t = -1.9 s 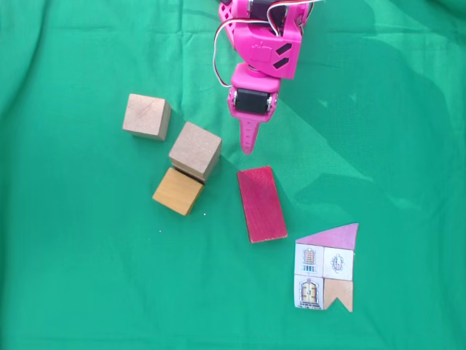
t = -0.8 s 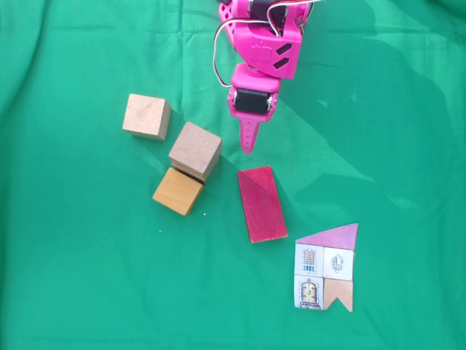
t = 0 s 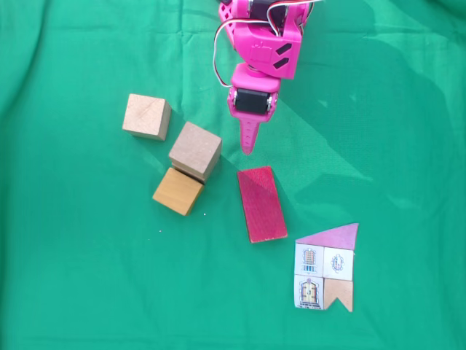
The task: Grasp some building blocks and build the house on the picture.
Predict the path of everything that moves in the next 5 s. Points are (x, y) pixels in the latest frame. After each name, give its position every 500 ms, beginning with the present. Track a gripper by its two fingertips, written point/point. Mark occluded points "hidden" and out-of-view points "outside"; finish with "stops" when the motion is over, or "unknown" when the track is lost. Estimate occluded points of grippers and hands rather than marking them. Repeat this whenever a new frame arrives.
pink robot gripper: (247, 153)/(248, 150) (248, 153)/(248, 150) (252, 154)/(251, 153) (243, 152)/(241, 151) (188, 143)/(188, 141) (133, 133)/(135, 132) (111, 126)/(115, 125) (148, 107)/(152, 104) (151, 109)/(155, 104) (132, 103)/(136, 96) (131, 108)/(137, 95)

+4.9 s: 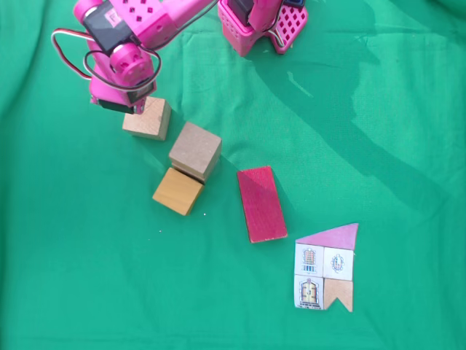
pink robot gripper: (132, 105)/(136, 95) (129, 122)/(138, 95) (126, 139)/(140, 95) (133, 142)/(147, 93) (146, 135)/(154, 83) (146, 138)/(154, 86) (145, 142)/(153, 91) (143, 146)/(151, 95) (142, 144)/(151, 95) stops

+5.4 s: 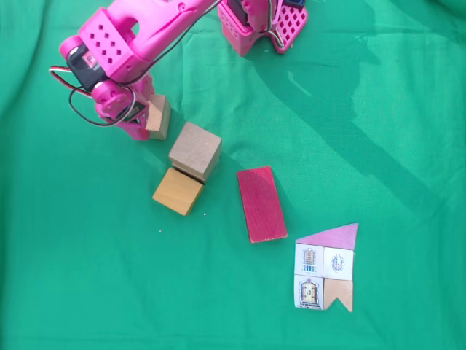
pale wooden cube: (147, 115) (123, 120) (89, 130) (82, 132) (74, 143) (104, 164) (149, 198) (162, 202) (174, 206) (179, 189) (179, 181)
tan wooden cube: (195, 150) (195, 150) (195, 150) (195, 150) (195, 150) (195, 150) (195, 150) (195, 150) (195, 150) (197, 146) (201, 140)
pink robot gripper: (142, 139)/(150, 95) (118, 141)/(126, 103) (81, 151)/(95, 115) (67, 150)/(92, 118) (57, 162)/(85, 130) (90, 185)/(112, 149) (138, 221)/(155, 182) (152, 227)/(166, 184) (167, 233)/(177, 187) (171, 216)/(183, 170) (171, 207)/(186, 160)

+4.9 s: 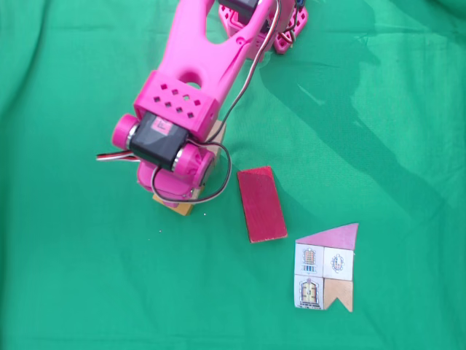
pale wooden cube: (180, 180) (178, 182) (171, 189) (165, 192) (171, 197) (171, 197) (171, 197) (171, 197) (171, 197) (172, 196) (175, 194)
pink robot gripper: (172, 206)/(186, 160) (169, 211)/(186, 160) (163, 218)/(179, 167) (154, 219)/(172, 168) (146, 219)/(165, 167) (137, 214)/(157, 163) (130, 218)/(151, 168) (116, 250)/(131, 216) (118, 253)/(128, 232) (125, 246)/(131, 231) (137, 227)/(142, 217)

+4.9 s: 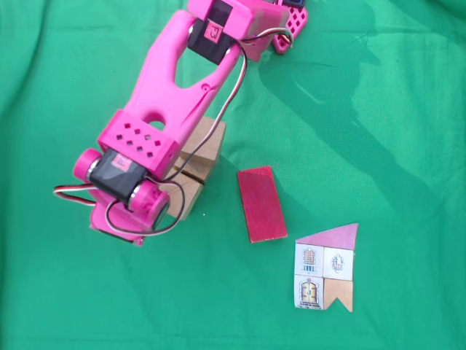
tan wooden cube: (201, 140) (201, 140) (201, 140) (201, 140) (201, 140) (201, 140) (200, 144) (199, 152) (200, 154) stops
pink robot gripper: (142, 222)/(146, 213) (119, 246)/(125, 236) (126, 216)/(132, 206) (149, 172)/(154, 162) (188, 124)/(193, 116) (209, 120)/(212, 112) (203, 130)/(206, 122) (195, 133)/(199, 125) (201, 133)/(205, 125) (208, 133)/(210, 126) (214, 133)/(216, 126)

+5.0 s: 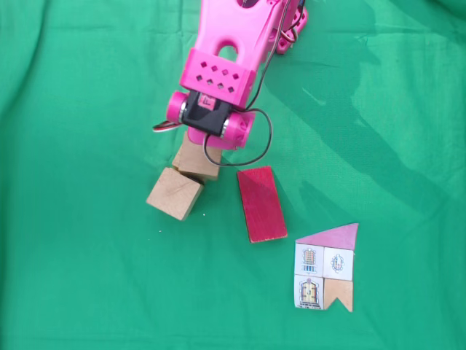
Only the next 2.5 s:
tan wooden cube: (201, 156) (200, 157) (199, 160) (196, 167) stops
pink robot gripper: (214, 133)/(216, 126) (208, 141)/(211, 133) (206, 143)/(209, 135) (202, 150)/(205, 142) (221, 136)/(223, 128) (232, 149)/(234, 140)

